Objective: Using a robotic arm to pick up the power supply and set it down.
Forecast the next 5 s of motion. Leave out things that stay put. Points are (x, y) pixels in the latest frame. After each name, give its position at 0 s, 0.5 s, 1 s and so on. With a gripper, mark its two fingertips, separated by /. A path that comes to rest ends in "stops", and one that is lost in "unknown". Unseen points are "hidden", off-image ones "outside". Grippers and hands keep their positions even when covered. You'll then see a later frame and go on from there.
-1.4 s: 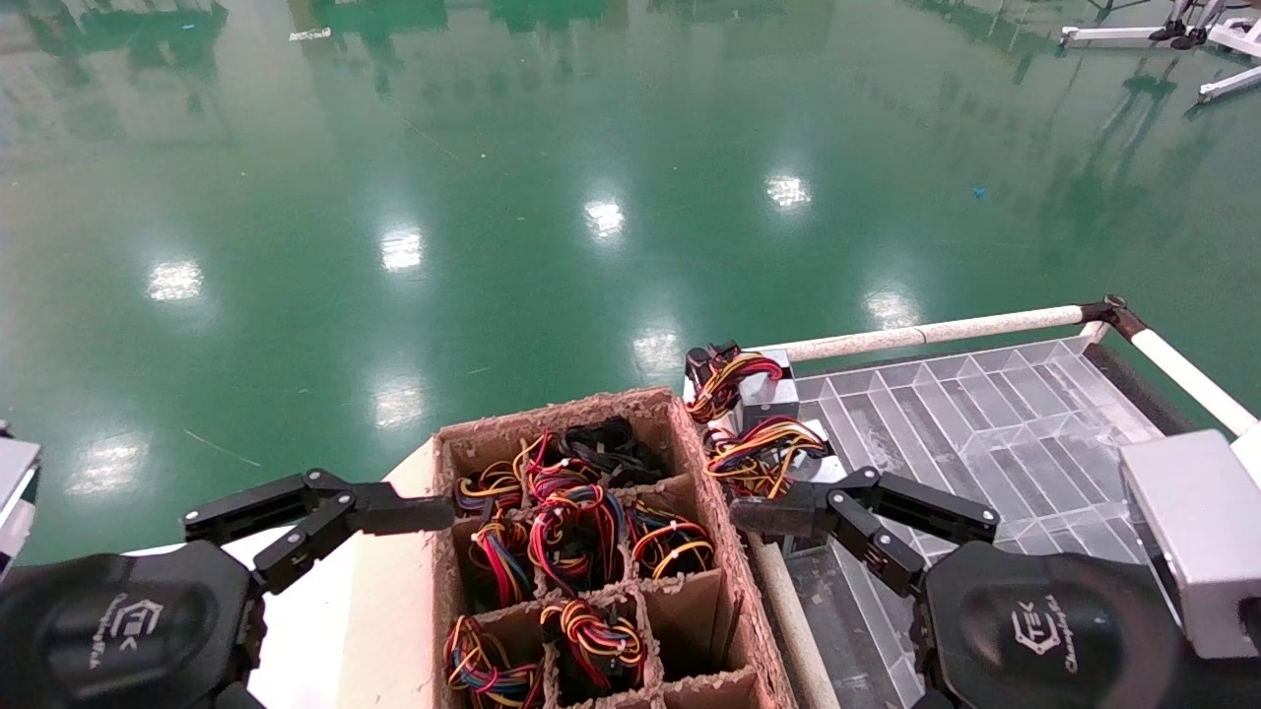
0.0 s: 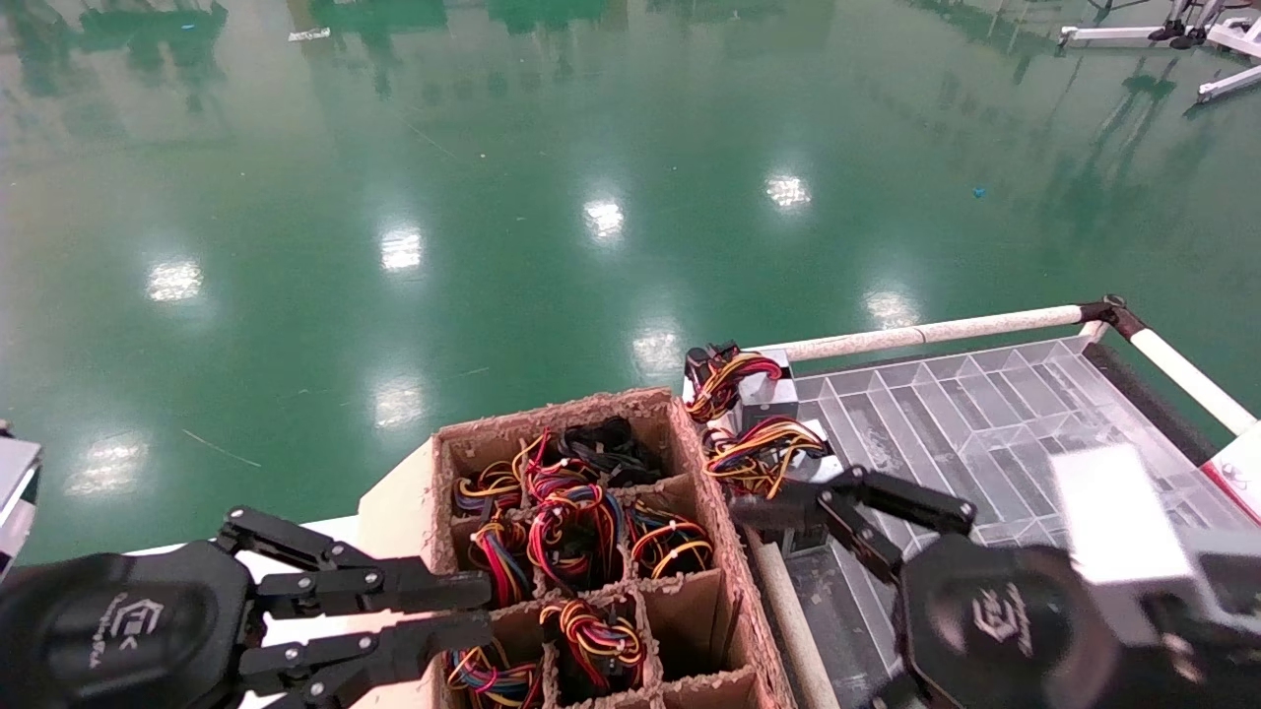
gray power supply with colored cables: (599, 662) (599, 662) (599, 662) (599, 662) (599, 639) (599, 616) (747, 438) (895, 389) (875, 518) (835, 548) (839, 556)
robot's left gripper: (486, 631)/(485, 580) (488, 611)/(488, 598) (488, 610)/(488, 599) (488, 610)/(488, 599) (487, 626)/(486, 584) (474, 678)/(474, 544) outside/(456, 518) outside/(450, 510) stops
robot's right gripper: outside/(735, 558) outside/(684, 602) outside/(631, 615) (603, 698)/(610, 622) (621, 670)/(623, 642) (627, 552)/(629, 542) (741, 319)/(744, 309) (927, 292)/(930, 282) (913, 431)/(914, 421) (857, 470)/(857, 461) (880, 486)/(880, 478)

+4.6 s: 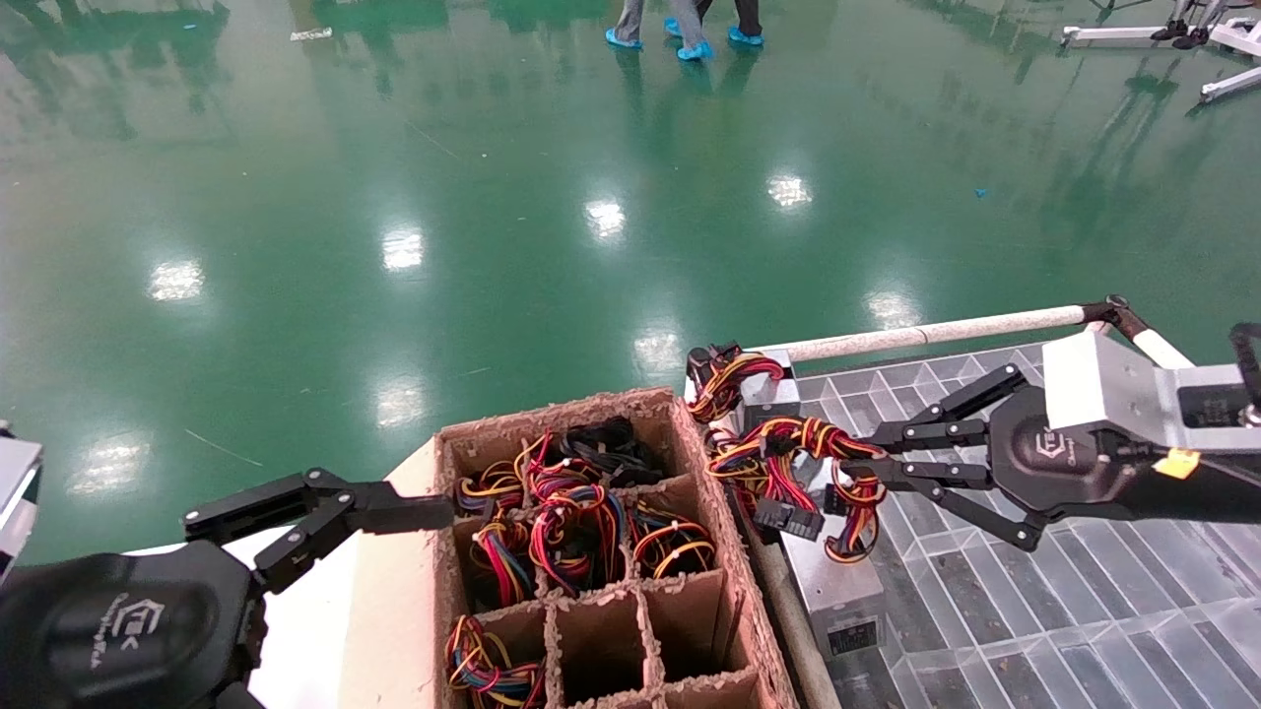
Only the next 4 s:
gray power supply with colored cables: (827, 549) (843, 559) (851, 571) (840, 580) (829, 589) stops
robot's right gripper: (856, 472)/(856, 463) (888, 490)/(889, 482) (909, 499)/(910, 490) (903, 500)/(905, 472) (866, 496)/(875, 427) (829, 535)/(840, 432) (794, 581)/(803, 459) (765, 657)/(769, 506) outside/(743, 566)

